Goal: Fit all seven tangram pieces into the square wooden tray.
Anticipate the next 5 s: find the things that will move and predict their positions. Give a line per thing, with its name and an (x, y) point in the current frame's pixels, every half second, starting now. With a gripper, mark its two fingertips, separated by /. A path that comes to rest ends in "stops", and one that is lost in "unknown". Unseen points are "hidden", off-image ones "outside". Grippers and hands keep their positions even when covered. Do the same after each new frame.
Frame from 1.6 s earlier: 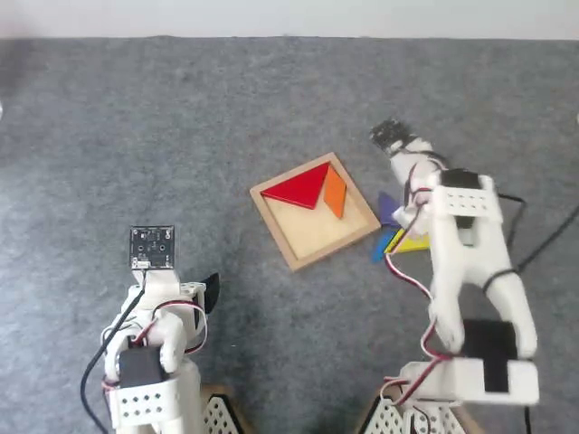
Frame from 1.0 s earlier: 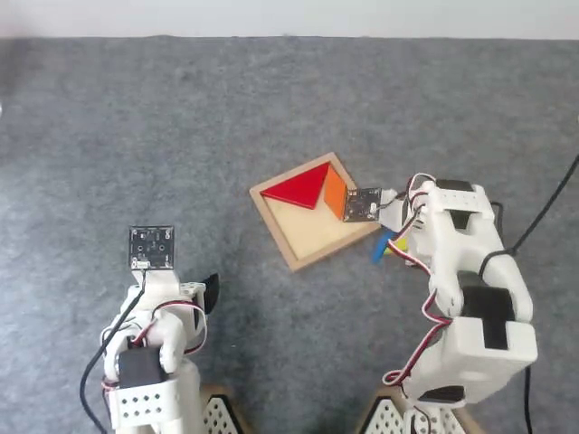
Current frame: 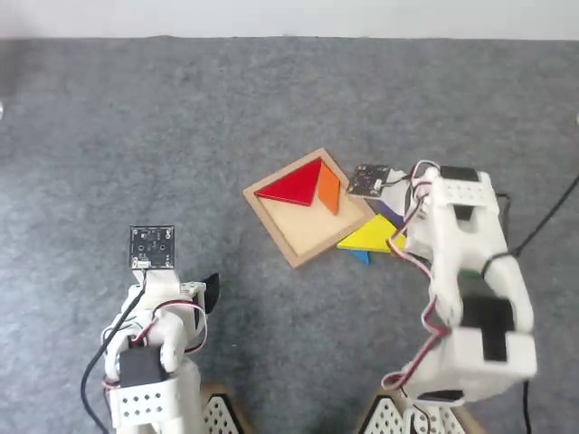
yellow triangle: (375, 237) (372, 241) (370, 244) (386, 267) (401, 289) (411, 303) stops
right gripper: (418, 247)/(424, 222) (401, 256)/(406, 229) (384, 265)/(387, 237) (395, 260)/(401, 233) (406, 254)/(415, 229) (414, 269)/(421, 242) (419, 315)/(413, 283) (415, 318)/(411, 283) (413, 319)/(412, 282) (416, 317)/(419, 282) (414, 313)/(417, 282)

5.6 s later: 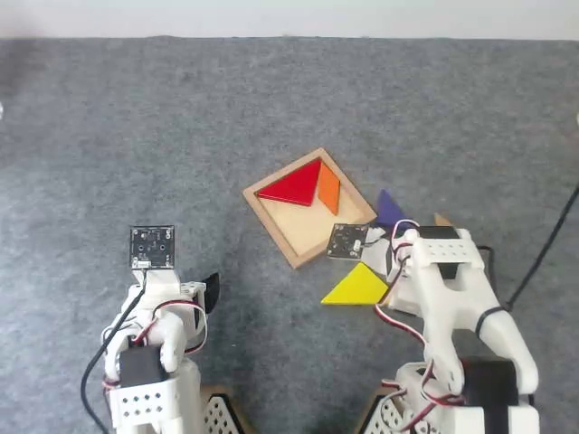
yellow triangle: (359, 288) (358, 288) (357, 289) (357, 288) (365, 285) (379, 287) (394, 292) (398, 294) stops
right gripper: (404, 302)/(410, 272) (382, 304)/(380, 270) (369, 305)/(362, 269) (365, 304)/(358, 269) (368, 300)/(367, 267) (373, 298)/(379, 267) (381, 291)/(400, 263) (389, 313)/(409, 283) (395, 307)/(419, 283) (393, 307)/(415, 282) (391, 307)/(412, 280)

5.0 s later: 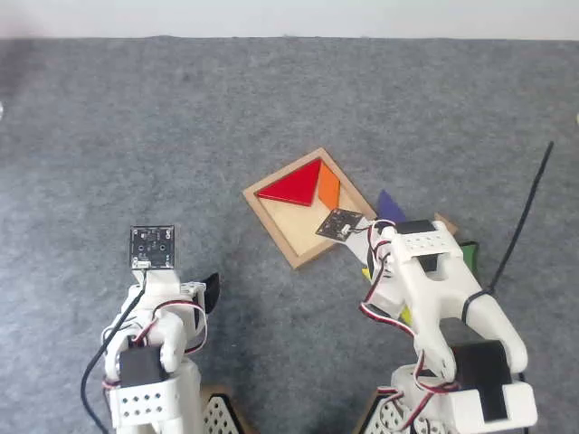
yellow triangle: (400, 295) (401, 297) (403, 297) (401, 296) (397, 297) (370, 268) (342, 240) (318, 221) (300, 219) (292, 217) (294, 217)
right gripper: (391, 307)/(412, 280) (392, 311)/(413, 285) (394, 312)/(415, 288) (391, 309)/(412, 285) (387, 307)/(409, 283) (359, 278)/(381, 255) (332, 249)/(354, 227) (308, 232)/(330, 210) (290, 230)/(312, 208) (281, 230)/(304, 206) (283, 229)/(306, 205)

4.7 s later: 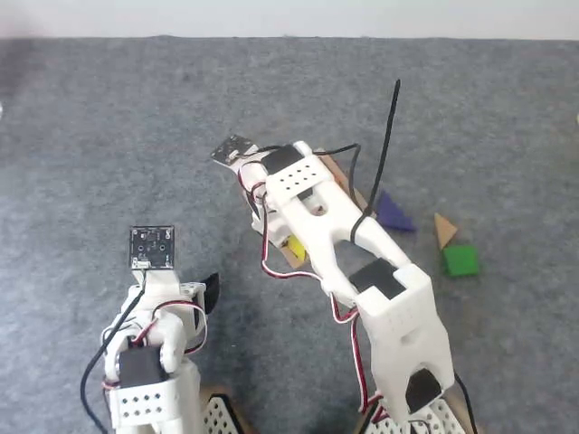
square wooden tray: (309, 206) (308, 205) (308, 203) (309, 205) (309, 207) (309, 207) (309, 206) (308, 203) (308, 203) (303, 198) (289, 183)
red triangle: hidden hidden (294, 184) (295, 184) (296, 184) (296, 184) (295, 183) (293, 182) (293, 182) (292, 175) (288, 159)
orange parallelogram: (328, 188) (328, 187) (327, 185) (329, 186) hidden hidden hidden hidden (327, 187) (323, 186) (316, 182)
yellow triangle: (294, 218) (296, 216) (297, 214) (290, 215) (286, 216) (285, 217) (285, 216) (284, 214) (284, 214) (278, 205) (263, 183)
right gripper: (283, 230)/(306, 206) (285, 226)/(308, 203) (286, 220)/(310, 198) (278, 218)/(303, 197) (295, 213)/(320, 194) (318, 210)/(343, 193) (314, 210)/(339, 193) (313, 200)/(338, 185) (318, 197)/(343, 184) stops

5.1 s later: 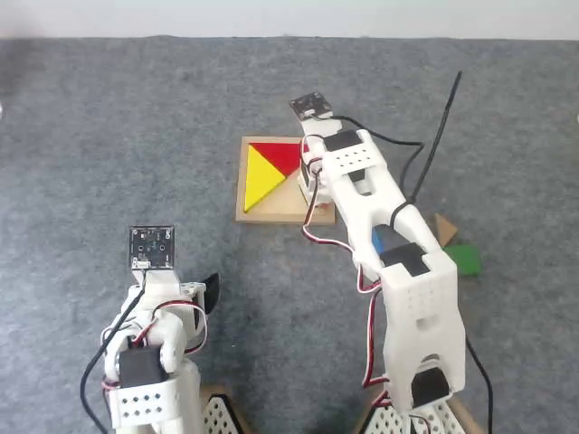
square wooden tray: (287, 180) (285, 178) (276, 170) (276, 170) (276, 170) (276, 170) (276, 170) (286, 179) (302, 193) (297, 191) (295, 190)
red triangle: (287, 156) (285, 154) (276, 146) (276, 146) (276, 146) (276, 146) (276, 146) (283, 154) (294, 168) (289, 167) (287, 166)
orange parallelogram: (314, 181) (312, 179) (303, 173) (302, 175) (302, 175) (302, 175) (302, 175) (313, 179) (331, 185) (325, 189) (321, 188)
yellow triangle: (261, 178) (259, 176) (249, 167) (249, 167) (249, 167) (249, 167) (249, 167) (259, 179) (277, 198) (272, 196) (270, 195)
right gripper: (319, 199)/(342, 188) (319, 196)/(340, 186) (313, 186)/(336, 177) (301, 184)/(326, 174) (291, 184)/(317, 176) (293, 188)/(318, 180) (296, 193)/(320, 186) (318, 201)/(340, 193) (352, 210)/(371, 201) (327, 200)/(349, 190) (309, 197)/(333, 189)

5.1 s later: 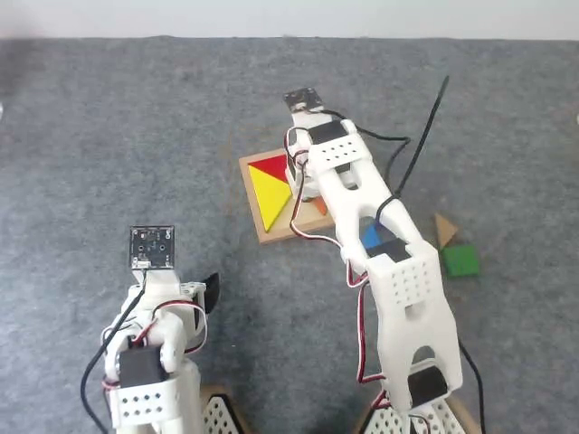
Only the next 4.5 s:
square wooden tray: (295, 190) (295, 190) (295, 190) (295, 190) (296, 189) (301, 189) (308, 189) (306, 189) (302, 189) (299, 189)
red triangle: (287, 166) (287, 166) (287, 166) (287, 166) (288, 166) (293, 165) (299, 165) (297, 165) (292, 165) (289, 165)
orange parallelogram: (321, 188) hidden hidden hidden hidden hidden (337, 184) hidden hidden hidden
yellow triangle: (270, 195) (270, 195) (270, 195) (270, 195) (271, 194) (276, 194) (284, 194) (282, 194) (278, 194) (274, 194)
right gripper: (307, 197)/(331, 189) (300, 196)/(325, 190) (293, 195)/(320, 191) (290, 192)/(319, 191) (292, 189)/(322, 190) (300, 185)/(331, 187) (312, 180)/(343, 183) (308, 182)/(339, 183) (300, 185)/(332, 183) (294, 187)/(326, 184)

